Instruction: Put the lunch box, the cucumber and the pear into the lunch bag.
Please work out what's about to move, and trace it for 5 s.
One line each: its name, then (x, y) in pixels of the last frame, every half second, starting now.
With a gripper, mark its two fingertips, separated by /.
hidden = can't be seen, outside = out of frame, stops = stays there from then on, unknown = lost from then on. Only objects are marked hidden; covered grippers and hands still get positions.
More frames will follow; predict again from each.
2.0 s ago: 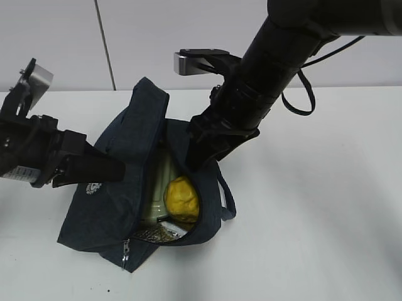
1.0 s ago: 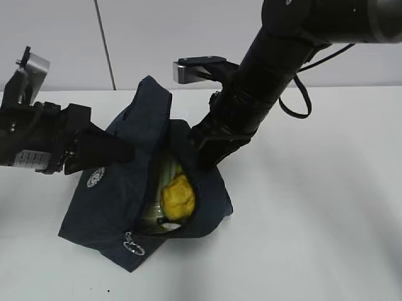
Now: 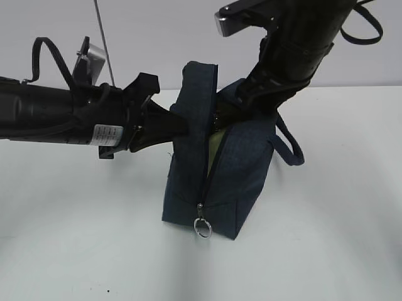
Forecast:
dark blue lunch bag: (220, 152) (229, 152) (236, 152) stops
pale green lunch box: (219, 161) (228, 160) (234, 159) stops
robot's left gripper: (186, 129)/(188, 127) (190, 132)/(192, 129) (187, 143)/(200, 130) (195, 155)/(209, 151) (188, 159)/(204, 158) (191, 160)/(199, 160) (195, 160)/(195, 160) (197, 161)/(197, 161) (198, 170)/(198, 170) stops
robot's right gripper: (265, 110)/(265, 110) (253, 95)/(258, 93) (239, 100)/(263, 86) (258, 70)/(284, 57) (254, 76)/(279, 66) (289, 175)/(309, 158) (258, 232)/(271, 211) (244, 243)/(258, 225) (246, 252)/(255, 238) (241, 243)/(249, 226) (229, 246)/(236, 221)

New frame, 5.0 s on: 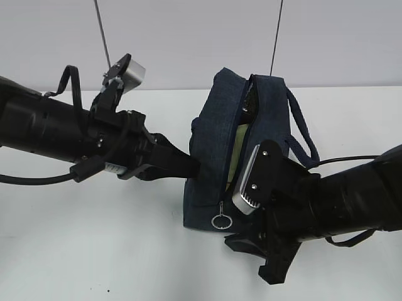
robot's left gripper: (198, 170)/(198, 170) (198, 169)/(198, 169) (197, 169)/(197, 169) (197, 169)/(197, 169) (197, 169)/(197, 169) (197, 169)/(197, 169) (197, 169)/(197, 169) (197, 169)/(197, 169) (196, 169)/(197, 169) (193, 169)/(201, 170) (192, 171)/(206, 172)
robot's right gripper: (229, 244)/(236, 219) (231, 243)/(239, 218) (223, 235)/(232, 211) (213, 241)/(220, 219) (211, 239)/(217, 222) (211, 244)/(217, 228) (206, 231)/(210, 218) (211, 223)/(211, 223) (212, 212)/(212, 212) (219, 188)/(219, 188) (220, 165)/(220, 165)

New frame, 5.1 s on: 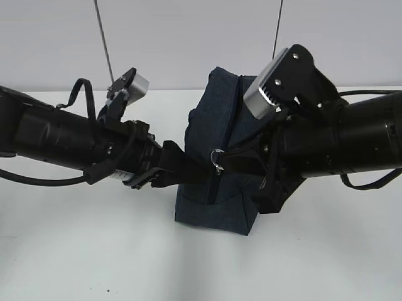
dark blue lunch bag: (229, 152) (227, 152) (226, 156) (225, 161) (224, 171) (223, 178) (222, 182) stops
robot's left gripper: (192, 175)/(206, 175) (194, 172)/(201, 172) (197, 173)/(197, 173) (195, 193)/(196, 193) (195, 208)/(196, 208) (191, 223)/(191, 223) (190, 228)/(191, 229) (171, 188)/(184, 193) (169, 85)/(186, 84) (185, 82)/(201, 80) (195, 111)/(201, 110)
robot's right gripper: (221, 162)/(221, 162) (217, 128)/(217, 128) (224, 109)/(224, 108) (228, 89)/(228, 88) (241, 67)/(242, 67) (229, 68)/(229, 68) (226, 83)/(226, 83) (224, 78)/(224, 78) stops

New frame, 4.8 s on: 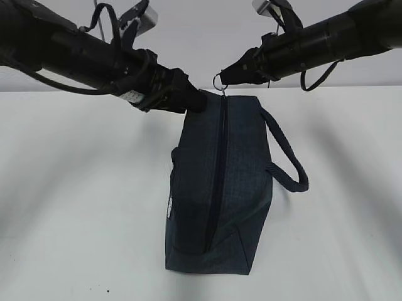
dark blue lunch bag: (220, 182) (218, 184) (216, 180) (213, 175) (209, 172) stops
robot's left gripper: (190, 107)/(204, 105) (199, 112)/(200, 111) (208, 104)/(209, 103) (205, 93)/(206, 93) (190, 75)/(208, 72) (115, 68)/(135, 75) (4, 52)/(33, 55) outside outside stops
robot's right gripper: (224, 79)/(224, 79) (224, 81)/(224, 81) (227, 93)/(227, 93) (229, 103)/(229, 103) (251, 58)/(264, 52) (293, 59)/(310, 54) (349, 34)/(373, 30) outside outside stops

